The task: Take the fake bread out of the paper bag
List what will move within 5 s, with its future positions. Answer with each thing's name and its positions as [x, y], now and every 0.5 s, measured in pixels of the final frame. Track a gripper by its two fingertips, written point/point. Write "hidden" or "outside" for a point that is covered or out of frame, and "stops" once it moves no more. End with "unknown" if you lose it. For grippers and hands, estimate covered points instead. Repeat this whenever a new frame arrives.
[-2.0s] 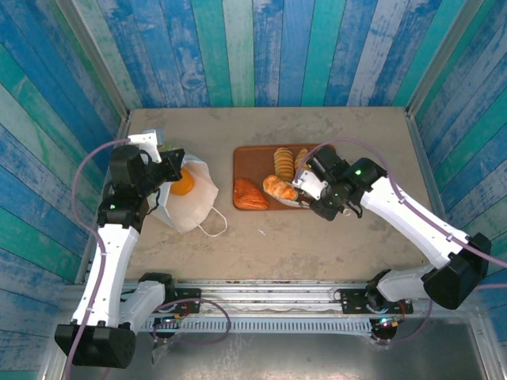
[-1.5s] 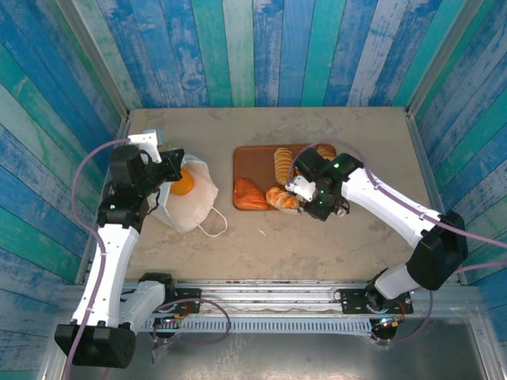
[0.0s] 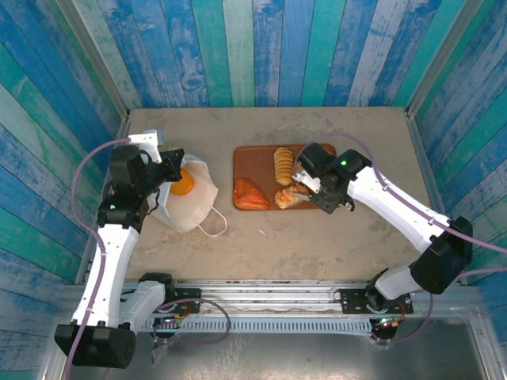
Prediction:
metal tongs with white tips: [319, 199] [316, 199] [307, 203] [301, 197] [318, 182] [317, 178] [310, 178] [296, 181] [249, 198] [223, 201] [211, 195]
robot's right gripper: [324, 204]/[332, 193] [320, 207]/[327, 196] [311, 213]/[318, 202] [304, 206]/[312, 196] [320, 189]/[331, 182] [322, 200]/[332, 193] [323, 200]/[333, 193] [298, 190]/[308, 183] [254, 209]/[261, 202] [225, 213]/[233, 208] [209, 202]/[218, 199]

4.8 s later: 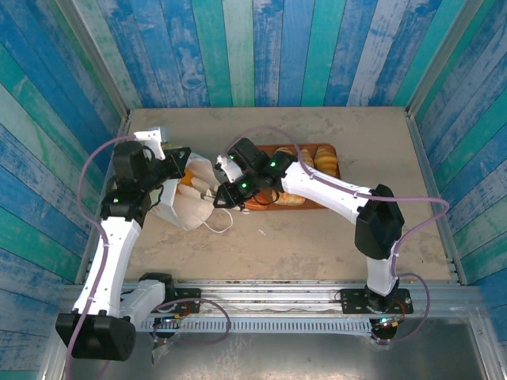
large oval golden loaf: [179, 177] [179, 177] [179, 178] [179, 178] [179, 177] [181, 182] [184, 187] stops
metal tongs with white tips: [213, 196] [207, 193] [206, 193] [206, 192] [207, 192] [209, 198] [212, 207] [214, 214] [210, 204] stops
robot's right gripper: [215, 206]/[224, 202] [207, 201]/[216, 199] [207, 199]/[216, 197] [208, 203]/[217, 201] [209, 202]/[218, 200] [210, 204]/[216, 202] [226, 196]/[230, 190] [231, 220]/[234, 209] [219, 211]/[228, 199] [213, 215]/[222, 204] [212, 212]/[222, 201]

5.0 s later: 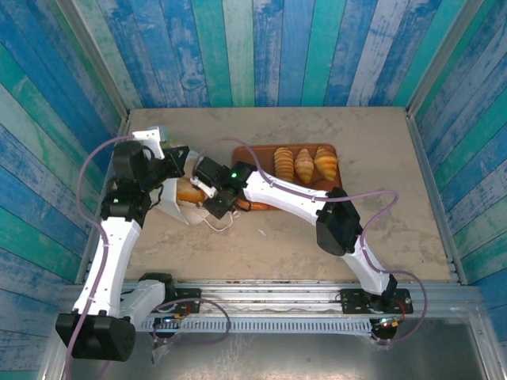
large oval golden loaf: [185, 190] [185, 190] [184, 194] [189, 195] [207, 188] [234, 173] [246, 163] [256, 156] [254, 162] stops
metal tongs with white tips: [207, 203] [207, 203] [208, 200] [219, 202] [239, 199] [262, 188] [270, 176] [276, 167] [273, 172] stops
robot's left gripper: [188, 148]/[188, 148] [188, 148]/[188, 148] [182, 148]/[182, 148] [180, 148]/[180, 148] [179, 148]/[179, 148] [177, 149]/[177, 149] [184, 145]/[184, 145] stops
robot's right gripper: [212, 212]/[222, 201] [213, 213]/[220, 203] [213, 210]/[219, 201] [221, 211]/[226, 202] [241, 210]/[247, 202] [282, 194]/[290, 187] [284, 182]/[293, 177] [277, 176]/[287, 171] [276, 180]/[286, 175] stops

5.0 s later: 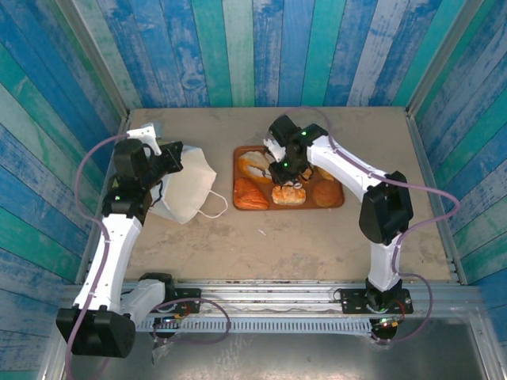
metal tongs with white tips: [272, 173] [271, 174] [273, 169] [284, 161] [342, 163] [375, 166] [371, 169] [367, 173] [365, 178] stops
robot's left gripper: [182, 144]/[182, 144] [182, 144]/[182, 144] [182, 144]/[182, 144] [182, 142]/[182, 142] [179, 138]/[179, 138] [177, 133]/[177, 133] stops
robot's right gripper: [275, 182]/[286, 175] [274, 183]/[285, 177] [274, 178]/[286, 172] [283, 170]/[295, 164] [340, 156]/[355, 156] [377, 175]/[391, 179] [367, 180]/[380, 184] [360, 181]/[373, 185] [357, 188]/[374, 191] [361, 180]/[381, 184] [297, 157]/[311, 159]

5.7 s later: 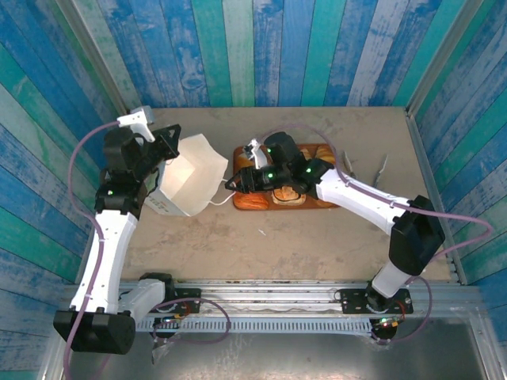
white floral paper bag: [182, 172] [182, 172] [185, 170] [186, 163] [190, 156] [193, 149] [193, 140] stops
robot's left gripper: [179, 127]/[179, 127] [179, 126]/[179, 126] [179, 126]/[179, 126] [177, 110]/[177, 110] [179, 98]/[179, 98] [179, 89]/[179, 89] [172, 84]/[185, 79] [148, 82]/[174, 73] [123, 130]/[151, 120] [143, 190]/[166, 177] [147, 181]/[171, 174]
robot's right gripper: [227, 187]/[237, 186] [228, 187]/[231, 187] [225, 178]/[226, 177] [217, 154]/[218, 154] [215, 137]/[216, 136] [218, 128]/[219, 128] [217, 120]/[227, 119] [231, 102]/[247, 94] [321, 123]/[356, 111] [361, 170]/[393, 167] [353, 175]/[382, 174]

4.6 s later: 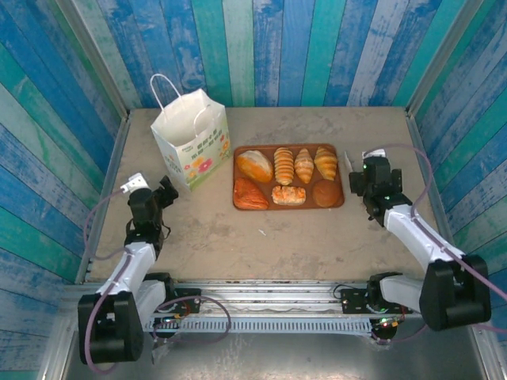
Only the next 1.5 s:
robot's left gripper: [144, 190]/[166, 178] [149, 180]/[174, 173] [153, 174]/[179, 170] [157, 171]/[183, 168]
robot's right gripper: [360, 175]/[391, 173] [351, 172]/[381, 172] [344, 171]/[373, 169] [347, 170]/[375, 170]

